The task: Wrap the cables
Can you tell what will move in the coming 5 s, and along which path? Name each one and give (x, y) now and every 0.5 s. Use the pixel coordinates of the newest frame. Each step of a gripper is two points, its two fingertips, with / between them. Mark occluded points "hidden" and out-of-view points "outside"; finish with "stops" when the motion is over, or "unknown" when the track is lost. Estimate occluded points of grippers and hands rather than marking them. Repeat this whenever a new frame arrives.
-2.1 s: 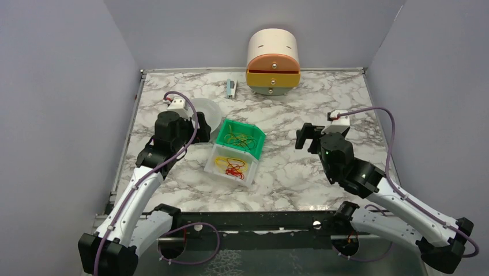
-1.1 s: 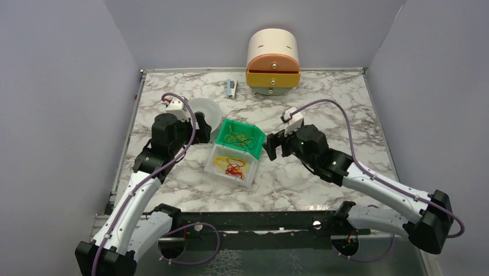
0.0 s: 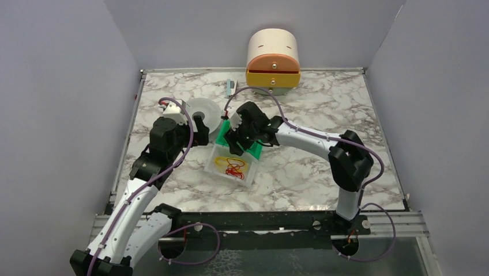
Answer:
white plastic bin: (231, 165) (230, 165) (231, 165) (239, 156) (262, 128) (276, 117) (286, 117) (290, 120) stops
green plastic bin: (241, 140) (242, 141) (244, 141) (258, 139) (290, 122) (306, 119) (316, 123) (319, 126) stops
red cable: (235, 169) (233, 169) (233, 169) (238, 161) (261, 133) (274, 124) (284, 124) (288, 127) stops
yellow cable: (229, 163) (229, 163) (230, 162) (238, 153) (262, 124) (277, 115) (288, 116) (291, 120) stops
green cable: hidden hidden hidden hidden hidden (305, 123) (315, 126) (318, 129) (320, 127) hidden hidden
robot's right gripper: (231, 152)/(239, 142) (231, 154)/(235, 148) (233, 154)/(236, 149) (244, 144)/(247, 141) (274, 118)/(279, 117) (290, 113)/(295, 114) (299, 115)/(304, 116) (304, 118)/(309, 119) (302, 116)/(313, 119) (285, 108)/(299, 109) (278, 129)/(290, 127)

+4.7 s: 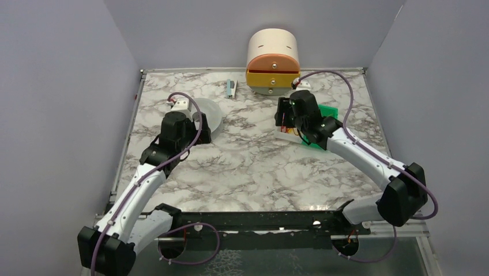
translucent white spool: (200, 118) (200, 118) (200, 118) (200, 118) (208, 122) (224, 132) (238, 141) stops
robot's left gripper: (187, 131)/(209, 130) (191, 117)/(210, 115) (193, 108)/(193, 108) (198, 114)/(198, 114) (207, 119)/(207, 119) (230, 134)/(230, 134) (243, 143)/(243, 143) (244, 140)/(246, 140) (240, 113)/(250, 117) (226, 118)/(244, 126) (218, 125)/(239, 133)
robot's right gripper: (277, 116)/(291, 115) (280, 133)/(290, 131) (282, 139)/(290, 137) (282, 142)/(290, 140) (282, 144)/(291, 142) (282, 144)/(291, 142) (282, 143)/(292, 141) (283, 143)/(294, 141) (283, 134)/(296, 134) (279, 128)/(291, 128) (285, 124)/(296, 124)

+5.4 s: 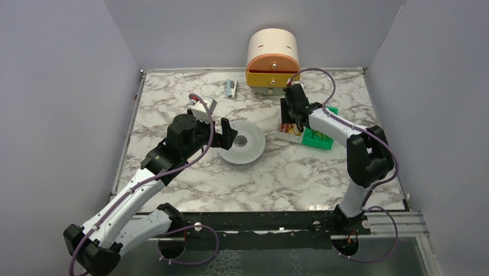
red cable: (290, 127) (290, 127) (289, 126) (290, 115) (290, 108) (283, 108) (269, 119) (265, 131) (267, 136) (269, 141) (273, 137)
robot's left gripper: (215, 124)/(237, 131) (213, 124)/(235, 130) (212, 124)/(234, 130) (211, 125)/(233, 130) (211, 125)/(232, 130) (214, 127)/(235, 133) (231, 127)/(248, 133) (247, 129)/(257, 134) (257, 132)/(262, 135) (261, 135)/(261, 135) (254, 128)/(254, 128)
robot's right gripper: (286, 119)/(296, 118) (285, 124)/(293, 123) (289, 124)/(289, 124) (294, 112)/(294, 112) (298, 109)/(298, 109) (290, 106)/(290, 106) (273, 119)/(273, 119) (272, 130)/(272, 130) (273, 133)/(273, 133) (274, 139)/(274, 139) (283, 142)/(284, 133)

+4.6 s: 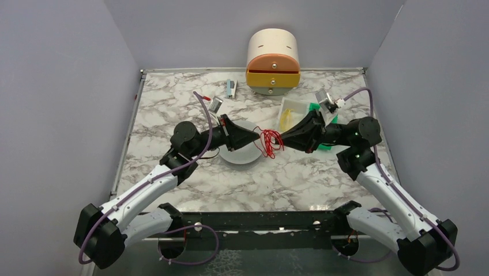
red cable: (270, 142) (274, 136) (267, 136) (237, 153) (245, 156) (246, 156) (250, 159) (253, 161) (254, 161) (262, 163) (266, 166)
robot's left gripper: (260, 134)/(260, 134) (254, 126)/(254, 126) (246, 116)/(246, 116) (239, 112)/(239, 112) (239, 110)/(239, 110) (243, 111)/(243, 111) (249, 117)/(249, 117) (250, 116)/(250, 116) (249, 116)/(249, 116) (245, 115)/(246, 117) (242, 114)/(248, 122)
robot's right gripper: (276, 140)/(276, 140) (286, 139)/(288, 129) (288, 129)/(293, 124) (284, 139)/(291, 135) (273, 150)/(279, 141) (272, 149)/(274, 136) (265, 143)/(263, 127) (241, 149)/(239, 135) (238, 142)/(238, 142) (243, 147)/(243, 147) (246, 153)/(246, 153)

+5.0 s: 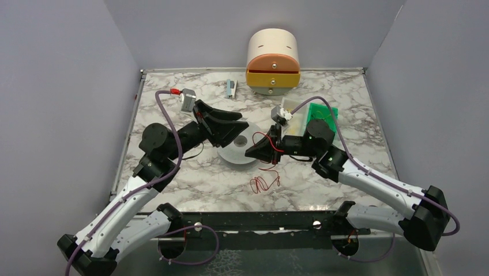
robot's left gripper: (242, 114)/(248, 122) (239, 120)/(249, 133) (242, 127)/(252, 144) (245, 131)/(251, 145) (248, 133)/(253, 143) (251, 135)/(253, 141) (252, 139)/(252, 139) (249, 135)/(249, 135) (249, 130)/(249, 130) (253, 126)/(253, 126) (253, 126)/(253, 126)
robot's right gripper: (246, 153)/(246, 153) (250, 144)/(250, 144) (252, 157)/(252, 157) (248, 165)/(248, 165) (245, 166)/(245, 166) (245, 168)/(245, 168) (245, 169)/(245, 169) (249, 164)/(249, 164) (252, 156)/(252, 156) (246, 148)/(246, 148) (250, 144)/(250, 144)

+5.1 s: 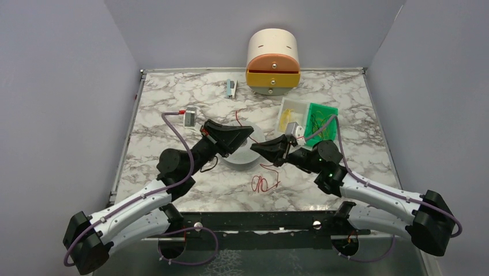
red cable: (261, 167) (270, 174) (274, 169) (276, 170) (270, 170) (267, 166) (267, 165) (266, 166) (264, 169) (260, 173) (258, 175)
robot's left gripper: (252, 126)/(252, 127) (238, 120)/(241, 125) (224, 119)/(234, 124) (212, 118)/(230, 124) (224, 124)/(241, 134) (243, 144)/(256, 154) (255, 154)/(263, 161) (260, 159)/(260, 159) (258, 156)/(258, 156) (257, 161)/(257, 161) (255, 167)/(255, 167)
robot's right gripper: (252, 145)/(252, 145) (258, 157)/(258, 157) (270, 147)/(270, 147) (282, 141)/(282, 141) (271, 137)/(271, 137) (261, 133)/(261, 133) (259, 133)/(259, 133) (261, 138)/(262, 137) (265, 154)/(270, 145) (266, 166)/(272, 153) (259, 168)/(265, 156)

